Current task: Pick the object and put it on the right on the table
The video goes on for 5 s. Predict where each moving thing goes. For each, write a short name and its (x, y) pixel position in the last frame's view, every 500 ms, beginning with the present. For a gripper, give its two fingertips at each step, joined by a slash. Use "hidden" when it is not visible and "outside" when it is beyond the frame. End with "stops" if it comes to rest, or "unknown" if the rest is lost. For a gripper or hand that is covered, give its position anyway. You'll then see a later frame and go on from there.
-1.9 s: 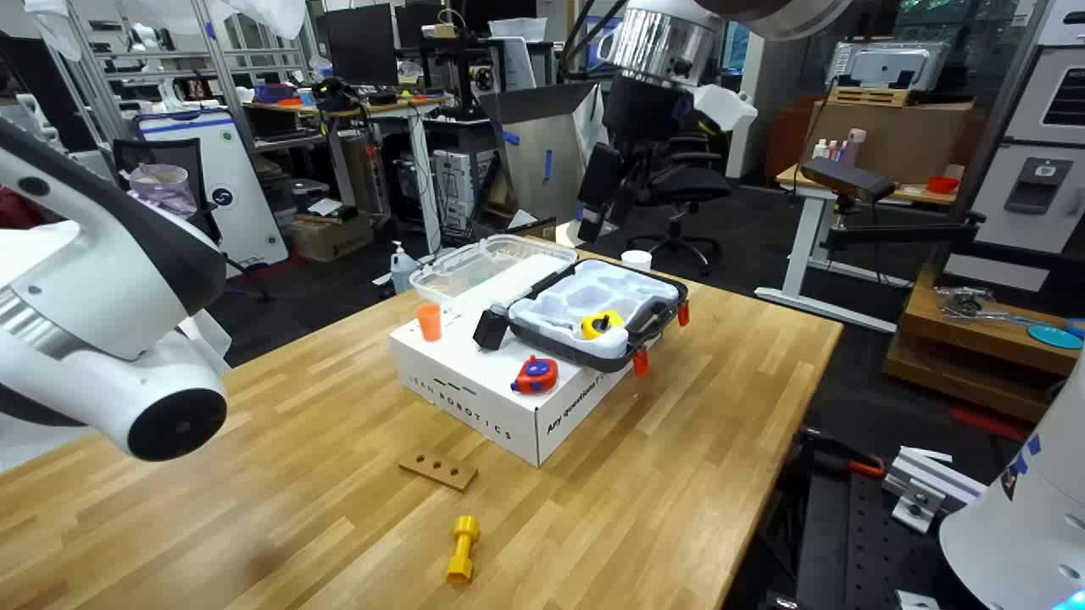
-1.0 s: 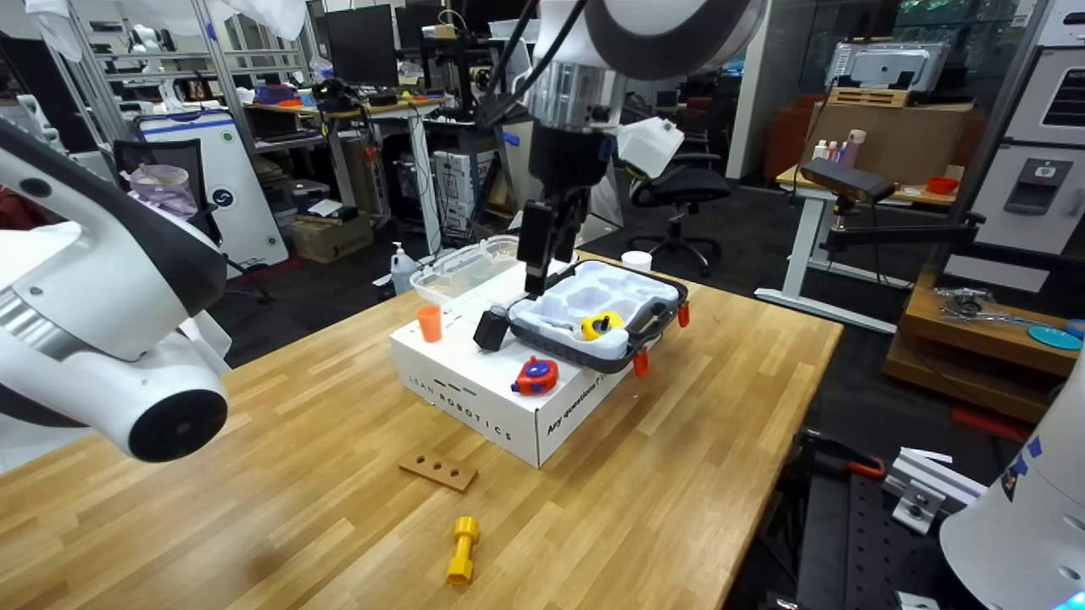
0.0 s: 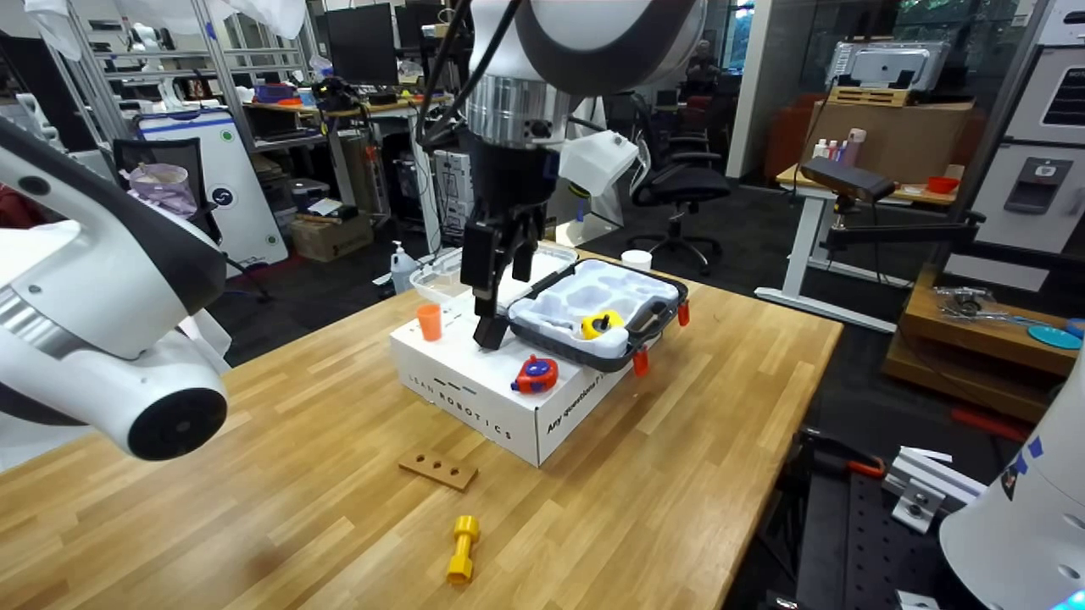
gripper: (517, 278)/(487, 312) (504, 316)/(466, 355) (491, 359)/(451, 411) (490, 355)/(451, 406) (505, 365)/(461, 415) (492, 422)/(432, 473) (481, 436)/(416, 485) (483, 440)/(416, 486) (493, 467)/(418, 495) (488, 472)/(412, 494) (496, 479)/(422, 496)

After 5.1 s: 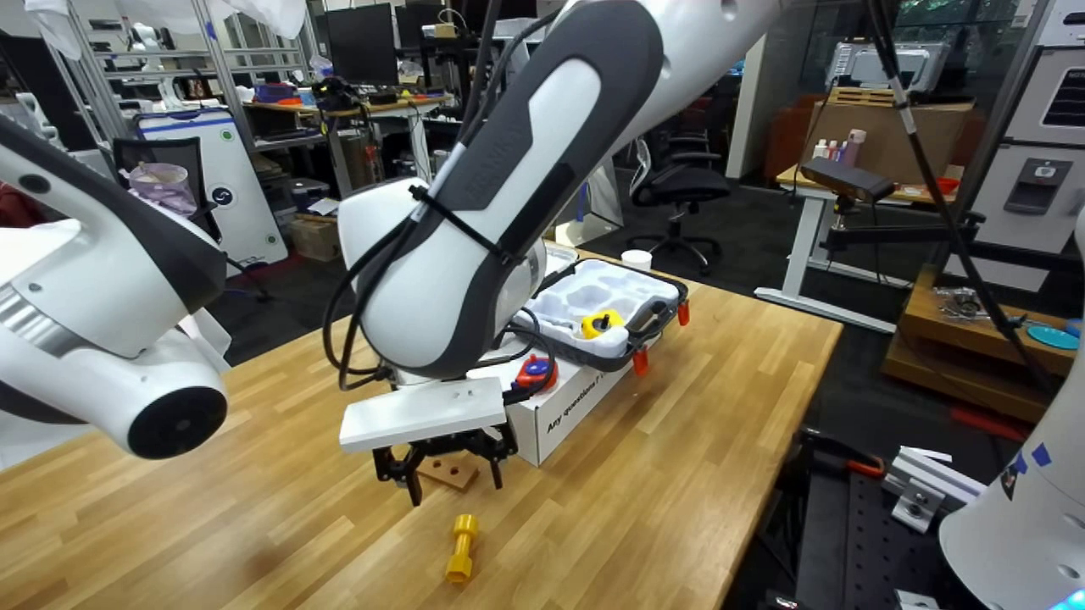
yellow toy bolt: (463, 549) (463, 549) (463, 549) (463, 549) (463, 549) (463, 549) (463, 549) (460, 542) (458, 505) (469, 459) (504, 436)
gripper: (495, 481)/(421, 498) (488, 504)/(416, 520) (486, 515)/(415, 532) (492, 522)/(422, 539) (497, 528)/(428, 545) (502, 535)/(433, 552) (499, 542)/(438, 556) (477, 545)/(451, 550) (461, 517)/(447, 520) (476, 456)/(462, 461) (523, 430)/(510, 437)

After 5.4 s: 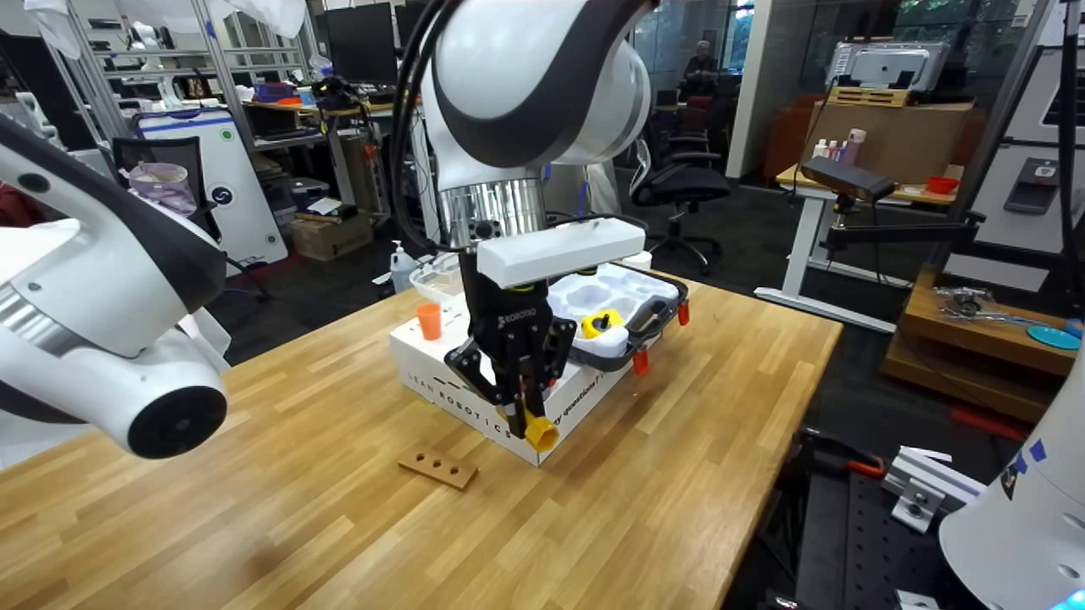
yellow toy bolt: (532, 419) (557, 384) (582, 350) (599, 328) (601, 331) (596, 322) (611, 283) (627, 260) (629, 259) (632, 251) (641, 233)
gripper: (535, 424)/(521, 431) (537, 421)/(523, 428) (570, 359)/(559, 364) (607, 333)/(594, 336) (606, 339)/(592, 339) (604, 339)/(590, 339) (612, 281)/(600, 279) (637, 265)/(626, 263) (635, 267)/(624, 264) (637, 264)/(626, 261) (647, 238)/(639, 234)

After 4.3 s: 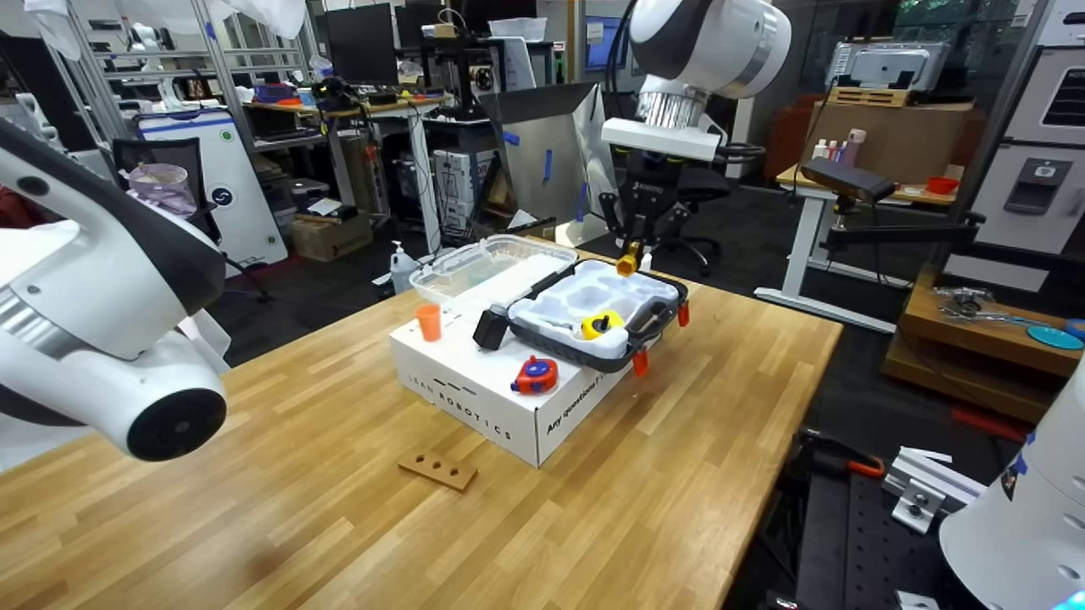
yellow toy bolt: (629, 259) (639, 235) (646, 230) (653, 230) (659, 232) (664, 233) (670, 247) (675, 267) hidden hidden hidden
gripper: (636, 267)/(624, 264) (643, 244)/(634, 240) (653, 236)/(646, 233) (652, 236)/(645, 232) (647, 239)/(642, 235) (658, 237)/(657, 233) (675, 254)/(676, 250) (677, 275)/(678, 272) (680, 292)/(681, 288) (671, 306)/(672, 302) (674, 303)/(674, 300)

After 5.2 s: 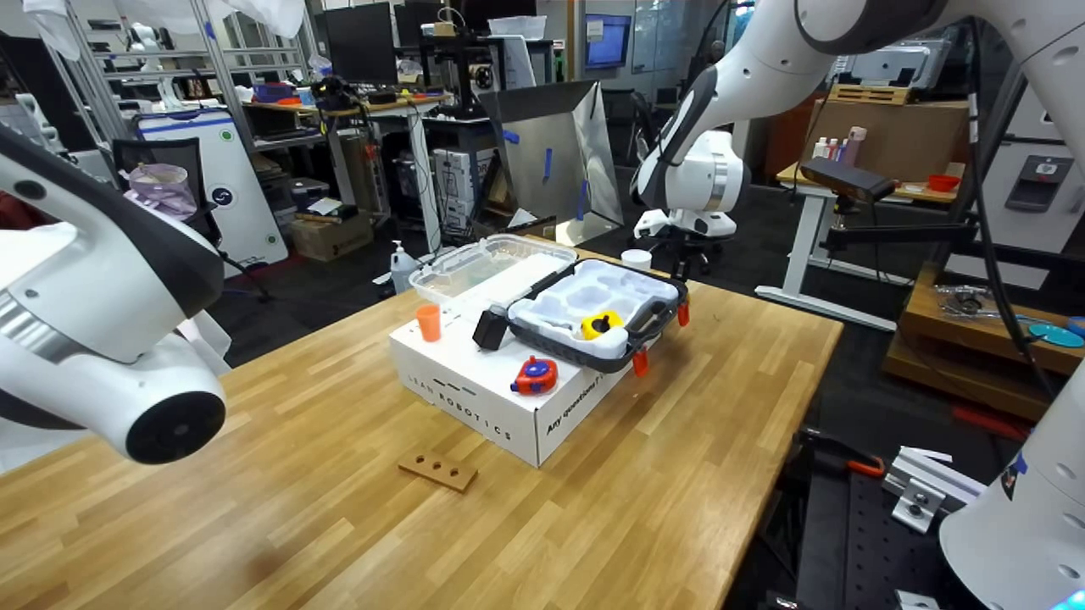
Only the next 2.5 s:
gripper: (675, 305)/(676, 302) (676, 310)/(676, 307) (675, 312)/(675, 308) (674, 313)/(675, 308) (671, 277)/(674, 264) (675, 238)/(675, 222)

